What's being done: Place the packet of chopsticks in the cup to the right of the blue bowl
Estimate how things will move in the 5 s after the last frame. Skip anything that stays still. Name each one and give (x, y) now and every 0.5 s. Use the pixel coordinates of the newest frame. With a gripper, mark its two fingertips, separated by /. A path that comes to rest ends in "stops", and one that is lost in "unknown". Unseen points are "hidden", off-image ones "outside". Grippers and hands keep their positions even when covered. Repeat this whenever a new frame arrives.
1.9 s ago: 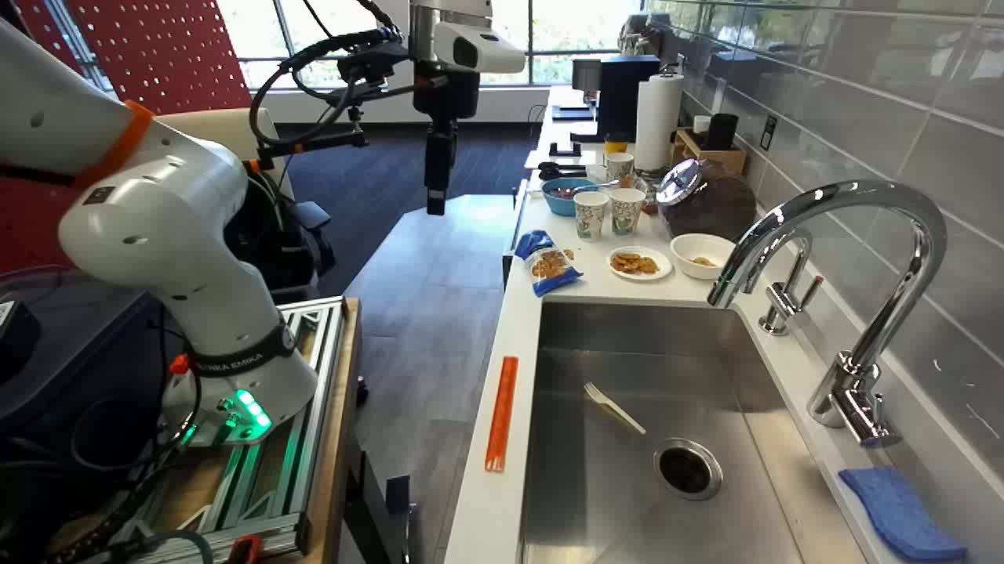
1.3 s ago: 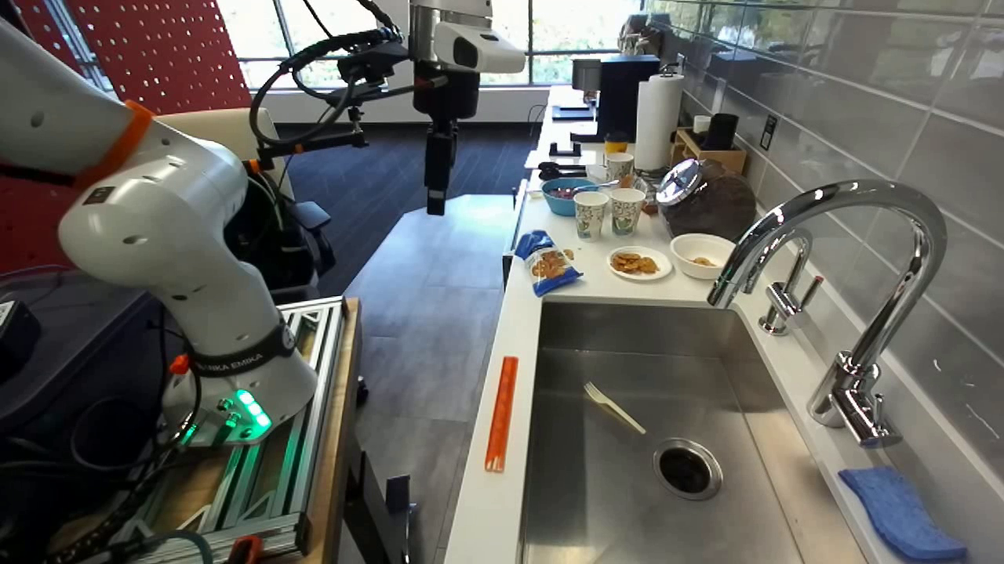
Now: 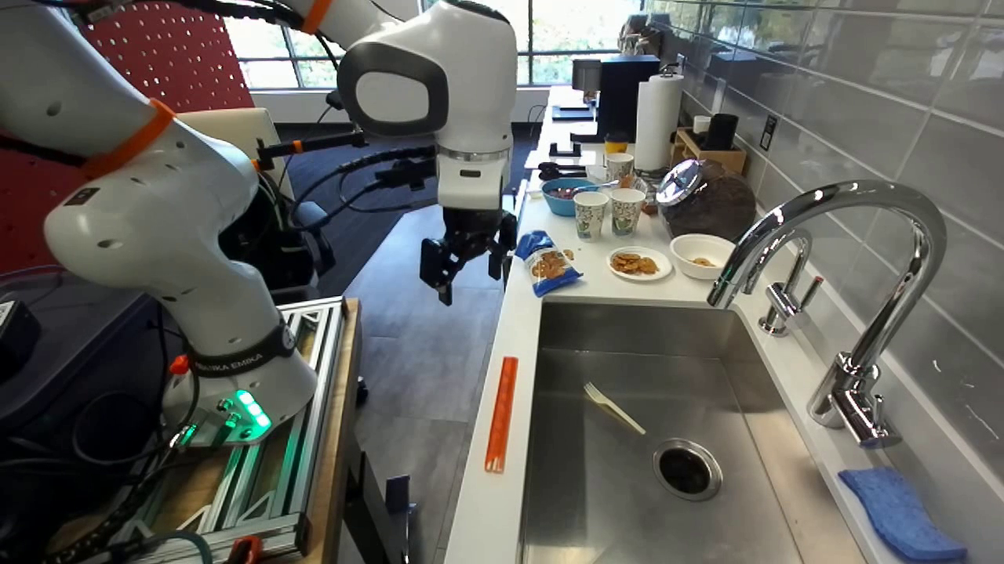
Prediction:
gripper: (447, 302)/(492, 279) (463, 323)/(513, 303) (464, 323)/(514, 303) (469, 339)/(520, 319) (480, 373)/(535, 357) (462, 403)/(521, 397) (466, 403)/(525, 396) (471, 425)/(530, 418) (469, 430)/(526, 426) (483, 435)/(519, 432) (504, 434)/(509, 434)

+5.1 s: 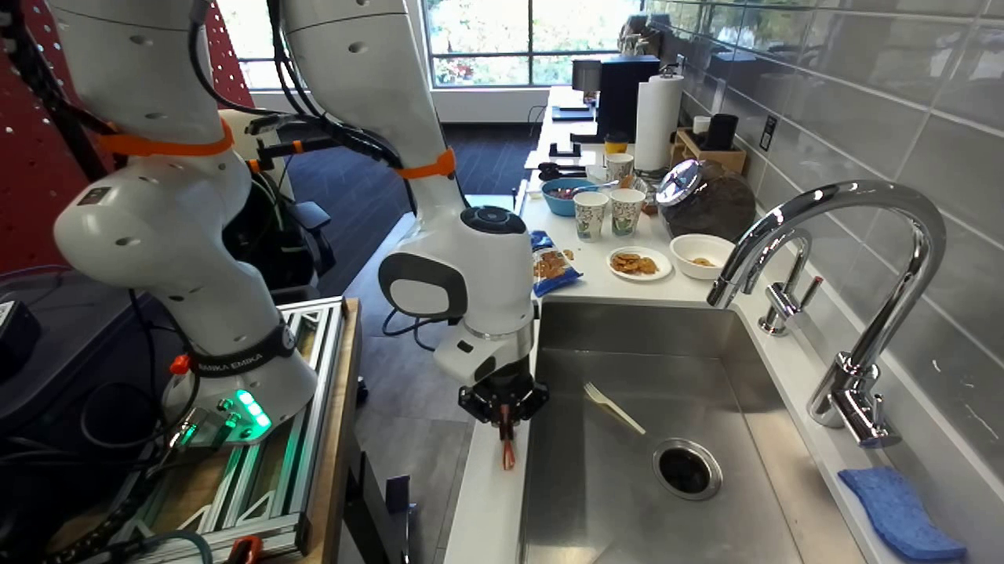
orange packet of chopsticks: (505, 414) (525, 385) (547, 314) (572, 231) (614, 179) (598, 171) (598, 169) (598, 156) (599, 141) (602, 148) (604, 154)
gripper: (504, 434)/(509, 434) (527, 411)/(531, 410) (557, 330)/(560, 328) (578, 231)/(581, 229) (637, 180)/(640, 178) (599, 172)/(600, 170) (608, 172)/(610, 169) (617, 138)/(618, 136) (613, 124)/(613, 122) (614, 133)/(615, 131) (615, 139)/(615, 137)

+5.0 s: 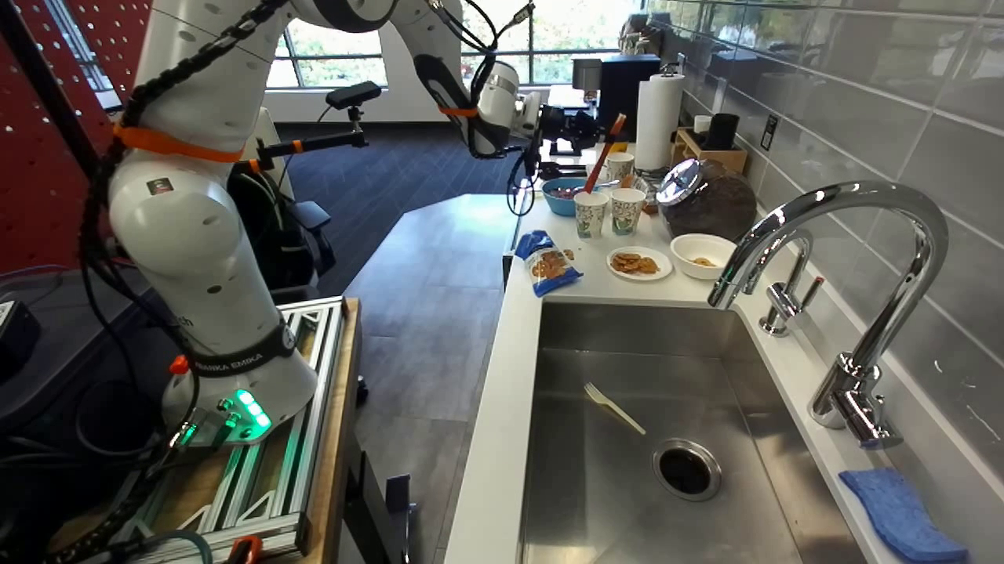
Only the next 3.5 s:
orange packet of chopsticks: (604, 154) (602, 167) (598, 188) (601, 201) stops
gripper: (615, 139)/(615, 137) (613, 151)/(613, 149) (610, 169)/(610, 167) (606, 175)/(605, 166) (605, 145)/(604, 126) (613, 79)/(617, 66) (604, 40)/(602, 26) (587, 65)/(580, 42)

